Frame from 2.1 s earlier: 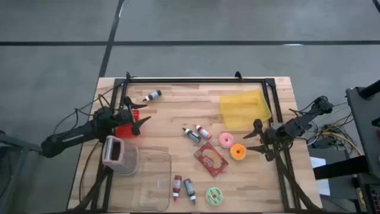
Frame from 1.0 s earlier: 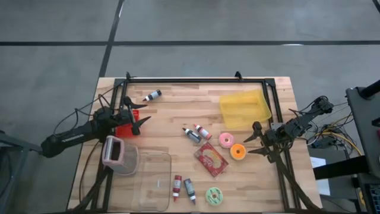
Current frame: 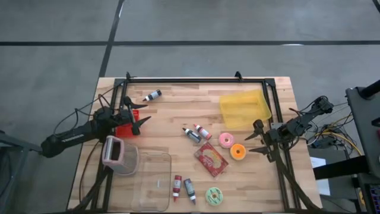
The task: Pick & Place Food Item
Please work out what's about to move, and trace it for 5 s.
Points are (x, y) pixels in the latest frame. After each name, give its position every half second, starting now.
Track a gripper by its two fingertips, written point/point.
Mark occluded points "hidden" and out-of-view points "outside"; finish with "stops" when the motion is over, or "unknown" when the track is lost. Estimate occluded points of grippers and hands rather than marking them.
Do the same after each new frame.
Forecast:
robot's right gripper: (249, 151)/(245, 141) (251, 148)/(247, 138) (251, 149)/(247, 138) (250, 136)/(247, 126) (245, 121)/(247, 111) (223, 117)/(227, 109) (209, 116)/(215, 109) (204, 120)/(210, 113) (202, 126)/(207, 119) (199, 131)/(204, 124) (199, 133)/(204, 126)

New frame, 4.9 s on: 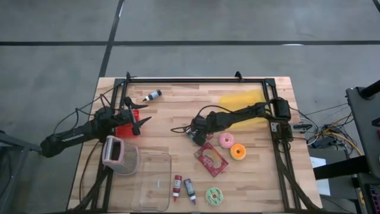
red food coloring bottle: (204, 131) (204, 131) (204, 131) hidden hidden (235, 110) (235, 112) (230, 114) stops
robot's right gripper: (199, 133)/(204, 126) (200, 132)/(204, 127) (201, 131)/(204, 127) (204, 116)/(208, 112) (229, 104)/(235, 101) (231, 104)/(237, 102) (231, 108)/(236, 107) (226, 111)/(231, 110) (224, 111)/(231, 109) (224, 110)/(232, 108) (222, 101)/(229, 97)

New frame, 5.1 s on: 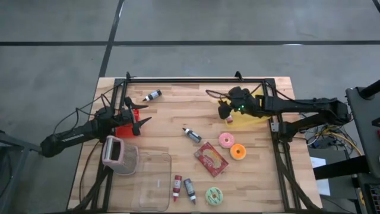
robot's right gripper: (218, 102)/(224, 98) (198, 119)/(203, 111) (189, 129)/(192, 121) (187, 133)/(191, 125) (186, 135)/(189, 128) (186, 136)/(189, 129) (187, 135)/(190, 130) (187, 135)/(190, 130) (186, 128)/(189, 123) (200, 112)/(204, 106) (227, 100)/(233, 96)

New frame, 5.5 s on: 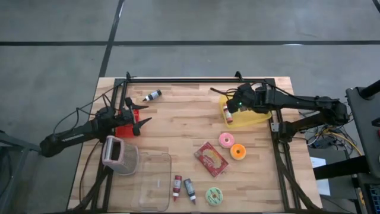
dark green food coloring bottle: (242, 103) (241, 106) (240, 109) (240, 112) stops
robot's right gripper: (236, 97)/(241, 95) (235, 101)/(241, 99) (234, 106)/(240, 104) (235, 109)/(240, 108) (235, 110)/(241, 108) (234, 109)/(241, 108) (226, 100)/(233, 97) (206, 100)/(209, 92) (185, 101)/(186, 93) (173, 102)/(172, 95) (170, 99)/(170, 93)

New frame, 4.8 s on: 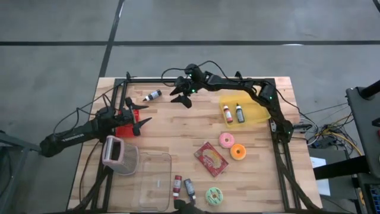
robot's left gripper: (149, 107)/(152, 118) (149, 107)/(152, 118) (149, 107)/(152, 118) (149, 107)/(152, 118) (149, 108)/(152, 118) (150, 108)/(152, 118) (150, 108)/(152, 118) (147, 106)/(151, 115) (148, 103)/(153, 111) (143, 98)/(150, 105) (144, 97)/(150, 104)
robot's right gripper: (171, 101)/(170, 94) (174, 101)/(173, 95) (177, 104)/(176, 96) (190, 107)/(191, 99) (196, 107)/(196, 98) stops

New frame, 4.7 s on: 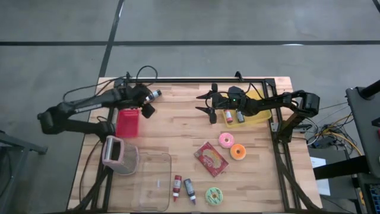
black food coloring bottle: (153, 96) (153, 96) (153, 96) (153, 96) (153, 96) (154, 97) (155, 96) (159, 93) (167, 91) (178, 94) (187, 102)
robot's left gripper: (141, 98)/(148, 105) (145, 95)/(151, 102) (145, 97)/(151, 103) (146, 97)/(152, 103) (147, 99)/(151, 103) (148, 100)/(151, 102) (148, 100)/(151, 102) (151, 97)/(153, 99) (162, 93)/(163, 96) (175, 98)/(177, 102) (183, 104)/(184, 108)

